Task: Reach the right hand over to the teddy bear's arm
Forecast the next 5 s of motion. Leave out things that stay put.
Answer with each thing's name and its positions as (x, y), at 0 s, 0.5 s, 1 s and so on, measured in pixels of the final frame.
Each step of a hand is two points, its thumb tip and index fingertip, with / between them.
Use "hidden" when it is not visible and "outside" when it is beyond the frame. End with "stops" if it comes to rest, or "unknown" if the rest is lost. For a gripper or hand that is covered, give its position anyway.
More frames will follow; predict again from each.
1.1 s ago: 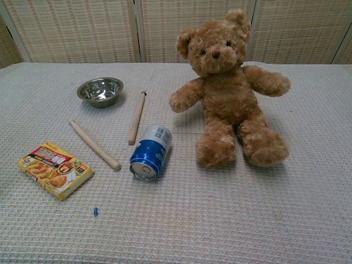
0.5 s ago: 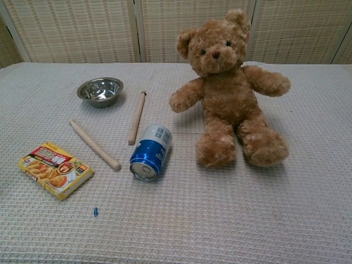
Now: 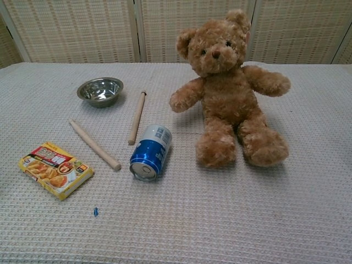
right robot hand: outside (329, 106)/(309, 59) (307, 107)/(291, 69) (286, 107)/(272, 74) (276, 97)/(268, 74) (280, 91)/(276, 72) (282, 84)/(280, 67) (283, 95)/(281, 79) (283, 95)/(282, 80) (283, 85)/(282, 70) (282, 90)/(282, 76)

